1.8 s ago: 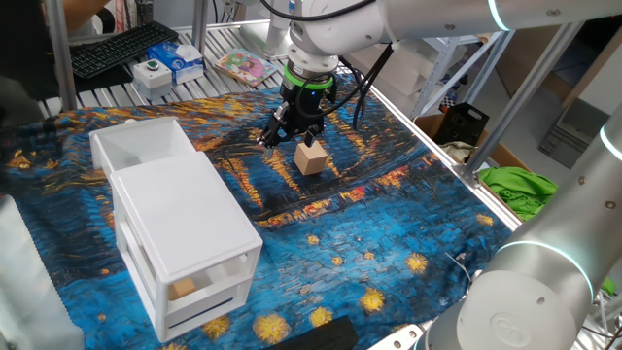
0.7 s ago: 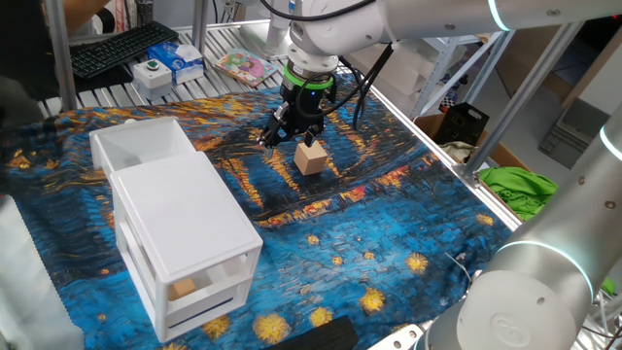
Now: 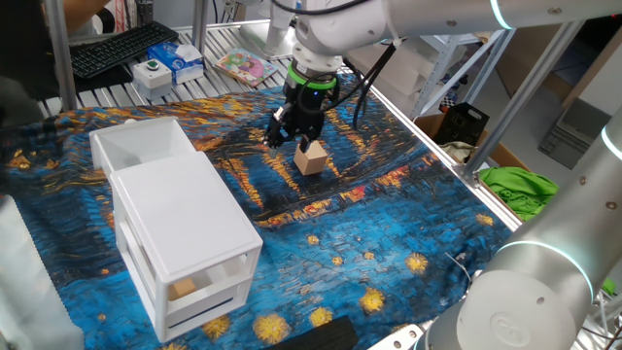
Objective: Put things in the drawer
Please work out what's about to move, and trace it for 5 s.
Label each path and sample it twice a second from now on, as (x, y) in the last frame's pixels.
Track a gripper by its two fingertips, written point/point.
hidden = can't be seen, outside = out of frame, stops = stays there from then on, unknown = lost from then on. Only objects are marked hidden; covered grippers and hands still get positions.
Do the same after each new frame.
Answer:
gripper: (273, 157)/(301, 151) (281, 157)/(292, 156) (287, 156)/(287, 156) (292, 155)/(292, 155) (296, 149)/(296, 149) (297, 140)/(297, 140) (300, 132)/(300, 132) (305, 127)/(305, 127) (314, 130)/(314, 130) (318, 145)/(318, 145) (317, 150)/(317, 150)

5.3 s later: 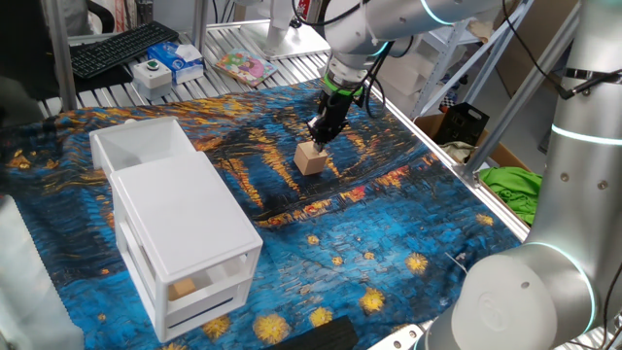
gripper: (317, 151)/(317, 151) (315, 151)/(320, 150) (309, 150)/(325, 147) (302, 151)/(332, 145) (303, 152)/(331, 147) (302, 151)/(333, 145) (304, 152)/(330, 147) (309, 153)/(324, 149) (314, 153)/(319, 151) stops

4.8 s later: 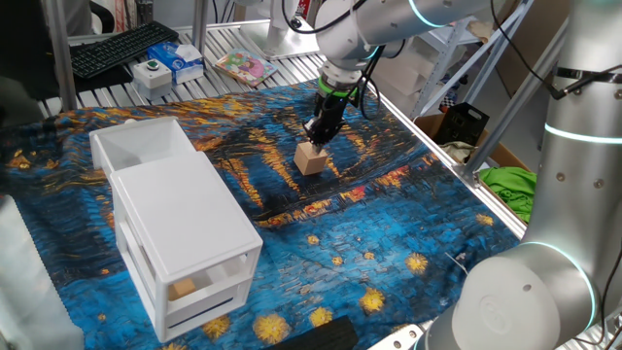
gripper: (316, 152)/(316, 152) (316, 152)/(316, 152) (317, 152)/(317, 152) (316, 152)/(316, 152) (314, 153)/(320, 151) (307, 154)/(328, 148) (301, 153)/(332, 144) (301, 155)/(329, 147) (299, 156)/(330, 147) (298, 159)/(327, 151) (301, 160)/(324, 153)

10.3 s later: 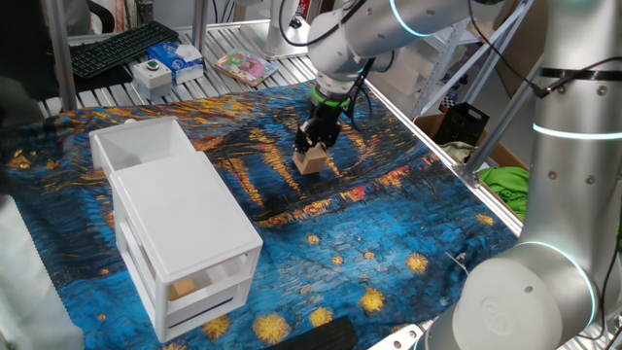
wooden cube: (309, 157) (309, 157) (308, 157) (306, 145) (292, 136) (278, 127) (269, 127) (258, 131) (253, 132) stops
gripper: (302, 159)/(319, 155) (302, 159)/(318, 156) (301, 158)/(318, 155) (298, 146)/(316, 143) (288, 132)/(307, 129) (268, 127)/(290, 126) (253, 129)/(276, 128) (244, 133)/(267, 131) stops

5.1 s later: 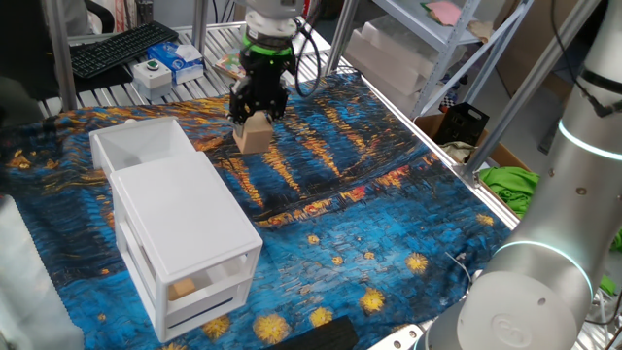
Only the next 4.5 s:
wooden cube: (253, 132) (253, 134) (253, 134) (247, 133) (233, 132) (218, 132) stops
gripper: (241, 136)/(264, 133) (242, 137)/(264, 132) (243, 138)/(265, 132) (242, 137)/(264, 132) (216, 135)/(242, 131) (204, 137)/(231, 133) stops

